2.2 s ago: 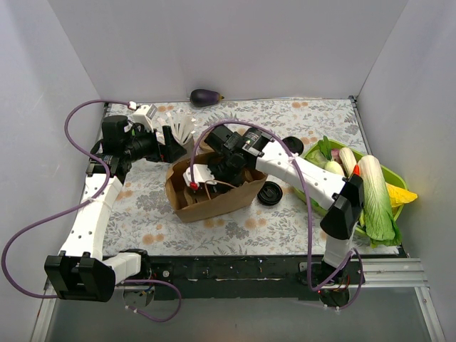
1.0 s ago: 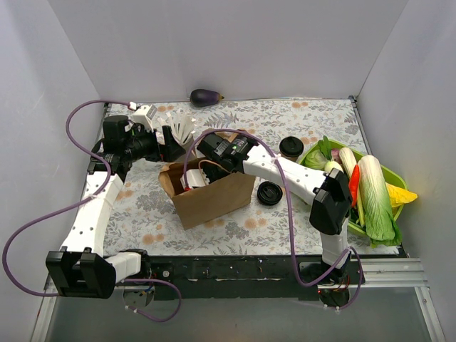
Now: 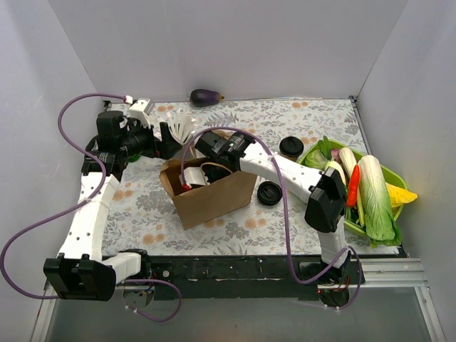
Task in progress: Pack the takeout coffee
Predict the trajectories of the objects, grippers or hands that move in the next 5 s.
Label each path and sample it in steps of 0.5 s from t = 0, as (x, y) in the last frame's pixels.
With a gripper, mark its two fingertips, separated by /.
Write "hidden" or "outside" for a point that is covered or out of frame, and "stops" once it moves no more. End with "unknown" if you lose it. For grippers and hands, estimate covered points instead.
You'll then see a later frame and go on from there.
brown paper bag: (208, 186) (210, 187) (211, 186) (212, 180) (212, 182) (209, 202) (206, 186) (196, 176) (193, 173) stops
cardboard cup carrier: hidden hidden hidden hidden (203, 178) (204, 196) (204, 194) hidden hidden hidden hidden
robot's left gripper: (160, 141)/(182, 145) (168, 138)/(186, 149) (180, 143)/(189, 151) (188, 149)/(189, 150) (189, 163)/(190, 164) (185, 190)/(186, 191) (192, 170)/(193, 171) (172, 153)/(186, 161) (165, 147)/(181, 155) stops
robot's right gripper: (224, 195)/(217, 178) (223, 186)/(218, 165) (226, 172)/(223, 148) (232, 131)/(240, 104) (265, 113)/(287, 88) (262, 125)/(281, 102) (266, 122)/(283, 102) (281, 137)/(298, 123) (284, 140)/(302, 129) (285, 146)/(302, 137) (283, 148)/(300, 139)

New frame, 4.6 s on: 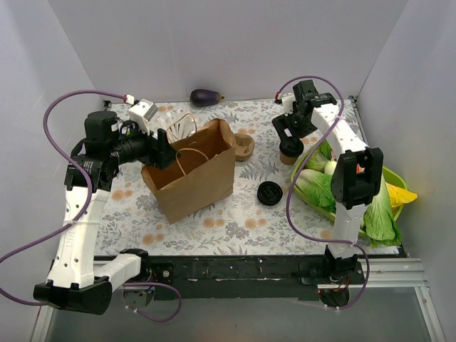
brown paper bag: (192, 172) (192, 172) (191, 172) (191, 172) (190, 172) (190, 172) (191, 174) (200, 182) (209, 193) (213, 198) (218, 203)
cardboard cup carrier: hidden hidden hidden hidden hidden hidden hidden (198, 196) (205, 202) hidden (209, 210)
coffee cup with black lid: (291, 150) (291, 150) (290, 151) (290, 151) (274, 113) (245, 114) (212, 145) (209, 173) hidden hidden hidden
robot's left gripper: (164, 145)/(180, 153) (163, 145)/(180, 153) (163, 145)/(180, 153) (163, 146)/(179, 154) (162, 143)/(179, 152) (153, 124)/(174, 134) (157, 142)/(171, 149) (179, 171)/(180, 172) (184, 177)/(185, 178) (187, 178)/(188, 179) (185, 169)/(191, 178)
robot's right gripper: (284, 146)/(301, 137) (283, 148)/(300, 139) (283, 149)/(300, 140) (283, 149)/(298, 142) (277, 134)/(290, 125) (237, 107)/(244, 84) (220, 151)/(218, 128) (222, 186)/(212, 162) (222, 202)/(209, 180) (231, 214)/(217, 194) (230, 209)/(221, 187)

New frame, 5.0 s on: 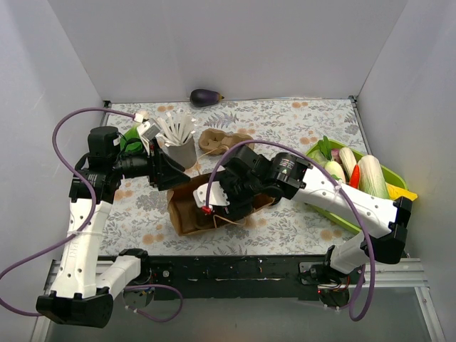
brown paper bag: (218, 203) (220, 207) (222, 209) (224, 217) (224, 216) (224, 217) (225, 214) (224, 210) (222, 201) (220, 192) (215, 188)
cardboard cup carrier: (209, 210) (218, 211) (219, 210) (219, 211) (219, 212) (219, 213) (219, 212) (219, 211) (218, 209) (217, 207) hidden
robot's left gripper: (185, 169)/(191, 177) (183, 163)/(190, 173) (179, 148)/(189, 157) (183, 167)/(193, 172) (187, 174)/(195, 179) (189, 175)/(197, 182) (191, 177)/(198, 184) (191, 176)/(198, 183) (190, 176)/(198, 183) (186, 165)/(195, 170) (175, 145)/(186, 149)
robot's right gripper: (230, 209)/(222, 186) (247, 214)/(240, 192) (241, 209)/(232, 188) (244, 215)/(234, 196) (236, 211)/(225, 192) (245, 216)/(233, 197) (247, 213)/(236, 194) (245, 210)/(235, 191) (244, 207)/(233, 189) (243, 204)/(232, 186) (241, 200)/(229, 184)

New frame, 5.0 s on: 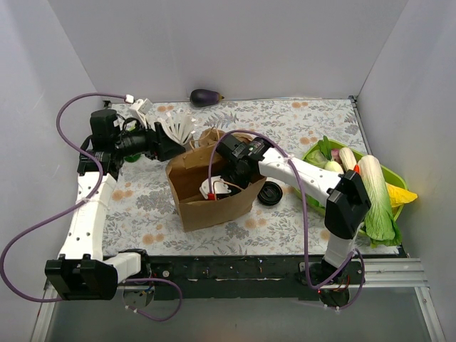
robot's left gripper: (175, 144)/(185, 148) (172, 140)/(184, 145) (170, 138)/(182, 143) (172, 143)/(184, 150) (174, 144)/(186, 151) (175, 145)/(186, 152) (176, 146)/(186, 153) (163, 107)/(178, 116) (156, 109)/(171, 109) (148, 115)/(157, 115) (152, 116)/(161, 116)
robot's right gripper: (241, 200)/(230, 184) (242, 202)/(230, 185) (242, 201)/(231, 184) (243, 199)/(232, 177) (240, 197)/(230, 174) (236, 189)/(226, 165) (234, 184)/(225, 158) (235, 160)/(232, 128) (240, 121)/(252, 89) (251, 117)/(270, 92) (250, 120)/(268, 95)

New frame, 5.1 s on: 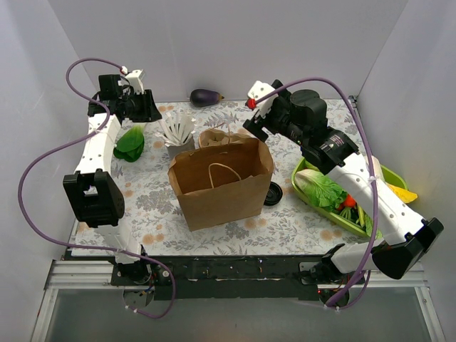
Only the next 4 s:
white wrapped straw: (170, 133) (170, 133) (169, 133) (164, 122) (159, 105) (164, 136) (174, 162) (181, 159) hidden
robot's left gripper: (153, 116)/(161, 116) (157, 117)/(160, 117) (158, 116)/(159, 116) (152, 95)/(153, 95) (134, 79)/(136, 80) (118, 109)/(121, 111) (142, 136)/(144, 138) (160, 134)/(162, 136) (156, 112)/(171, 122)
robot's right gripper: (250, 120)/(268, 95) (251, 121)/(268, 96) (250, 120)/(268, 96) (250, 123)/(268, 98) (257, 119)/(275, 95) (271, 129)/(288, 106) (276, 133)/(294, 110) (278, 139)/(296, 116) (277, 139)/(296, 114)

